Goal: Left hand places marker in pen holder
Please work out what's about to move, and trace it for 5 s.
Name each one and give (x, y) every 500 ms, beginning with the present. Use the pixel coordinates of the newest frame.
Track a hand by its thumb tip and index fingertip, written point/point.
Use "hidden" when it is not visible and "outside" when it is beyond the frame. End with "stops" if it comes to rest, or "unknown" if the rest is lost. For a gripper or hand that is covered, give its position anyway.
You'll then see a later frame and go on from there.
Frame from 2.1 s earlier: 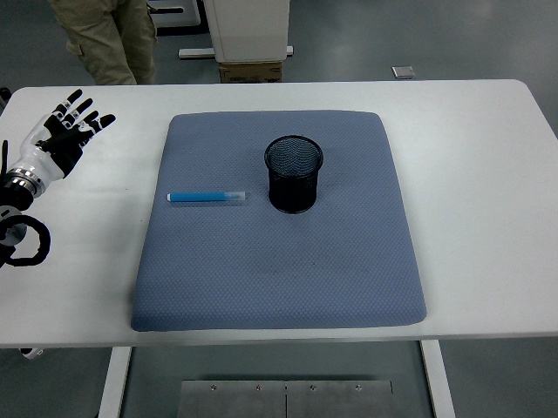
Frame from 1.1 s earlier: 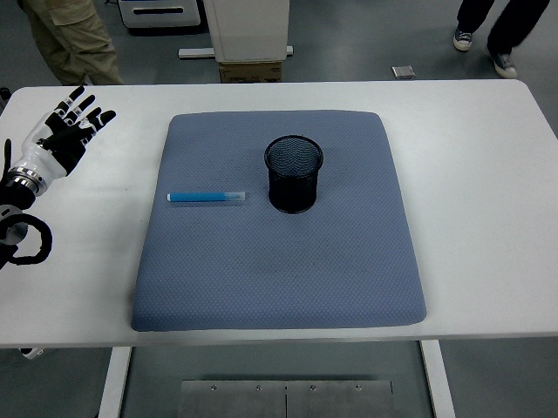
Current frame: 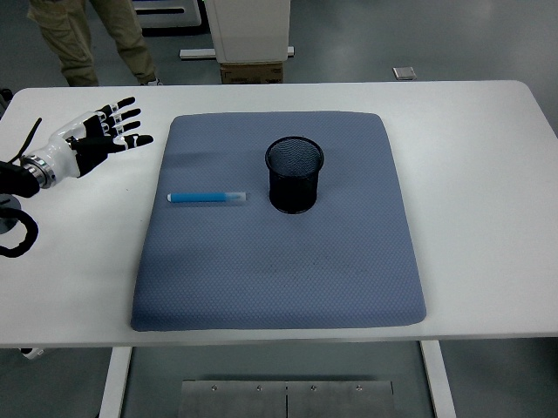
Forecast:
black and white robot hand: (153, 138)/(134, 99) (163, 155)/(163, 99) (170, 174)/(192, 113) (175, 195)/(211, 136) (186, 194)/(226, 138) (179, 208)/(230, 159) (186, 220)/(238, 174) (171, 222)/(221, 177) (190, 226)/(240, 182) (188, 225)/(240, 182) (197, 222)/(232, 198)

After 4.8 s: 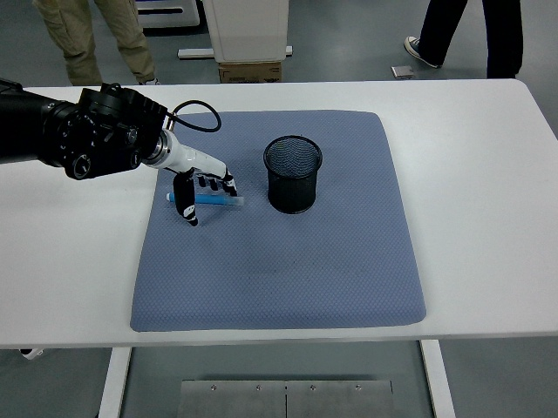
blue marker: (205, 199) (203, 205) (201, 211) (201, 211) (201, 211) (201, 211) (201, 211) (201, 211) (203, 211) (203, 201) (208, 180)
black and white robot hand: (195, 225)/(235, 195) (201, 215)/(225, 204) (206, 215)/(224, 210) (212, 212)/(229, 210) (217, 209)/(234, 208) (214, 212)/(234, 208) (208, 222)/(231, 213) (209, 220)/(230, 213) (210, 218)/(226, 216) (211, 208)/(227, 206) (215, 187)/(231, 185)

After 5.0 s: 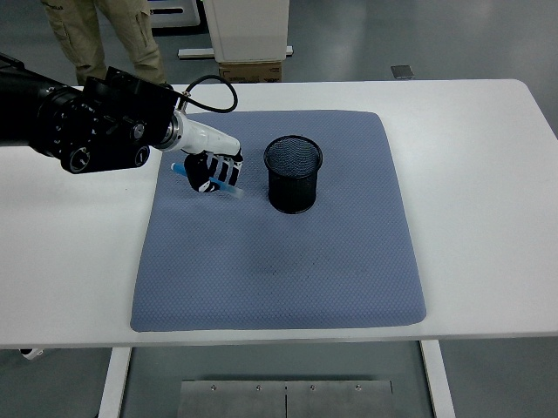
blue marker: (208, 180) (211, 152) (242, 135) (285, 133) (311, 139) (318, 143) (311, 157) (297, 173) stops
black and white robot hand: (215, 187)/(231, 185) (219, 161)/(236, 158) (250, 142)/(267, 139) (292, 139)/(311, 133) (316, 144)/(337, 134) (322, 147)/(344, 135) (318, 149)/(348, 111) (275, 128)/(297, 55) (179, 91)/(160, 27) (119, 108)/(81, 54) (91, 111)/(47, 66)

